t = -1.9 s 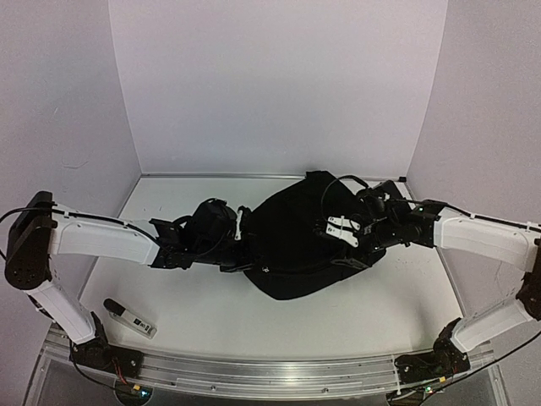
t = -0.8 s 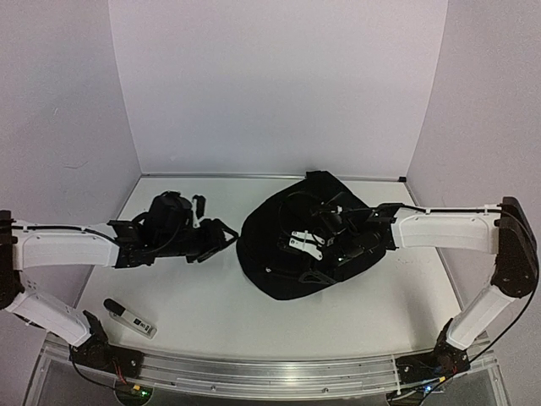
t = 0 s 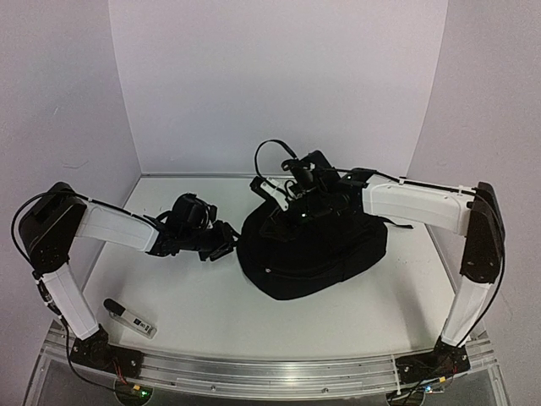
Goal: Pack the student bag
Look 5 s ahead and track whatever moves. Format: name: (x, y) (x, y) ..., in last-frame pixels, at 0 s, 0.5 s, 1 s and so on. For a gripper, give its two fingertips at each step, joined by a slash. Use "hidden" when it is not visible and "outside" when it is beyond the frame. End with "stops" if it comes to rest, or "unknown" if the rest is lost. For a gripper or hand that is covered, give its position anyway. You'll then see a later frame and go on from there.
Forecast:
left gripper: (239, 236)/(238, 242) (243, 230)/(241, 242) (245, 232)/(242, 243) (242, 234)/(240, 240) (241, 239)/(240, 243) (240, 250)/(240, 252) (245, 250)/(244, 253) (236, 245)/(235, 250) (241, 241)/(238, 254) (256, 250)/(252, 263) (272, 261)/(267, 273)
right gripper: (260, 232)/(270, 239) (259, 239)/(266, 245) (256, 240)/(264, 247) (256, 241)/(263, 248) (258, 244)/(264, 249) (261, 245)/(267, 250) (264, 245)/(270, 250) (268, 245)/(274, 250) (279, 231)/(289, 239) (298, 238)/(308, 244) (318, 247)/(326, 253)

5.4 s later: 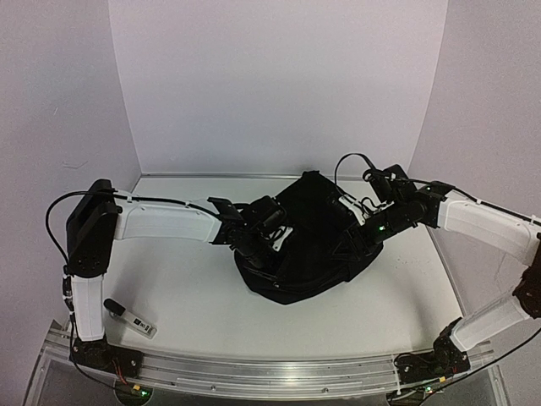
left gripper: (283, 270)/(277, 280) (272, 264)/(270, 268) (271, 265)/(270, 269) (259, 261)/(257, 265) (250, 257)/(248, 260) (252, 253)/(250, 257) (257, 252)/(255, 257) (263, 253)/(260, 258) (269, 254)/(266, 260) (278, 259)/(276, 265) (271, 261)/(269, 266)
right gripper: (332, 255)/(340, 260) (319, 261)/(325, 265) (288, 277)/(294, 281) (293, 275)/(298, 279) (294, 271)/(299, 274) (278, 264)/(284, 268) (279, 267)/(284, 271) (288, 273)/(293, 277) (297, 279)/(300, 283) (299, 284)/(302, 287) (305, 283)/(308, 286)

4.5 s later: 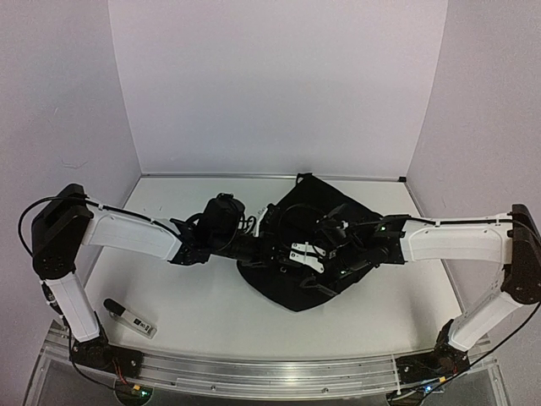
left gripper: (279, 260)/(276, 266) (271, 261)/(269, 266) (271, 257)/(269, 262) (276, 248)/(273, 254) (286, 263)/(282, 269) (286, 272)/(281, 278) (278, 271)/(274, 276) (270, 269)/(267, 274) (265, 272)/(261, 277) (263, 280)/(258, 284) (273, 281)/(268, 287)
right gripper: (299, 284)/(303, 287) (305, 283)/(308, 286) (308, 286)/(311, 288) (314, 290)/(316, 293) (313, 291)/(315, 293) (310, 293)/(313, 296) (305, 295)/(308, 299) (300, 297)/(304, 302) (301, 301)/(306, 307) (309, 305)/(314, 311) (322, 268)/(326, 272)

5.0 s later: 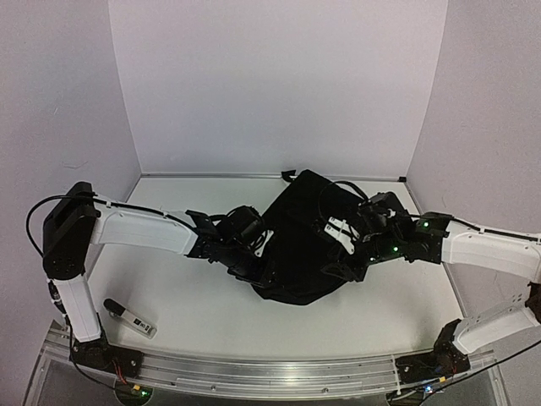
left gripper: (272, 282)/(267, 288) (291, 266)/(285, 274) (292, 279)/(285, 288) (284, 274)/(279, 281) (276, 268)/(273, 273) (275, 268)/(271, 272) (272, 266)/(269, 270) (274, 263)/(270, 267) (280, 264)/(277, 268) (281, 266)/(278, 271) (274, 265)/(271, 269)
right gripper: (321, 269)/(325, 273) (328, 256)/(334, 262) (328, 256)/(334, 262) (317, 265)/(323, 270) (307, 274)/(311, 278) (303, 277)/(308, 281) (302, 280)/(307, 283) (302, 282)/(306, 286) (302, 282)/(306, 286) (302, 282)/(306, 286) (295, 287)/(300, 291)

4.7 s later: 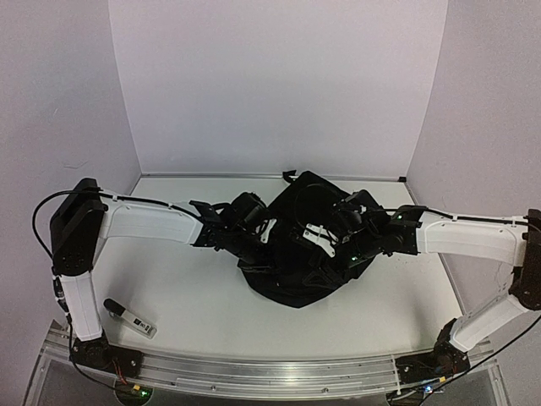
left gripper: (281, 266)/(277, 271) (269, 263)/(265, 268) (259, 256)/(256, 261) (249, 249)/(246, 253) (250, 248)/(247, 252) (249, 248)/(246, 253) (245, 244)/(243, 247) (254, 249)/(252, 252) (265, 248)/(263, 255) (265, 244)/(262, 251) (268, 236)/(264, 244)
right gripper: (302, 282)/(306, 286) (290, 291)/(295, 295) (295, 286)/(300, 291) (303, 278)/(308, 286) (280, 285)/(283, 289) (274, 281)/(278, 285) (298, 287)/(302, 290) (332, 282)/(336, 285) (292, 278)/(298, 282) (280, 274)/(285, 278) (290, 279)/(295, 284)

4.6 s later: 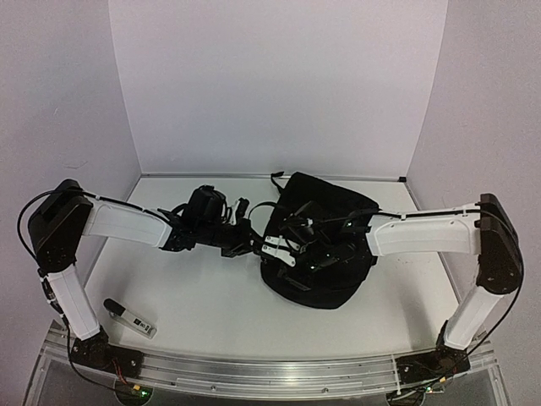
black backpack: (320, 240) (322, 241) (325, 243) (328, 244) (315, 240) (303, 236) (303, 236) (302, 241) (281, 255) (270, 269) (273, 274)
left gripper: (265, 244)/(261, 250) (269, 234)/(266, 241) (274, 223)/(270, 233) (278, 214)/(273, 225) (259, 223)/(254, 238) (243, 237)/(237, 254) (256, 267)/(251, 277) (240, 246)/(237, 252) (235, 201)/(232, 208) (211, 228)/(194, 249) (208, 258)/(200, 272)
right gripper: (277, 273)/(281, 277) (294, 281)/(300, 286) (311, 288)/(320, 295) (325, 294)/(336, 303) (333, 240)/(345, 251) (339, 190)/(354, 204) (333, 202)/(345, 210) (347, 226)/(359, 234) (321, 256)/(335, 261) (314, 209)/(340, 211) (314, 223)/(330, 228)

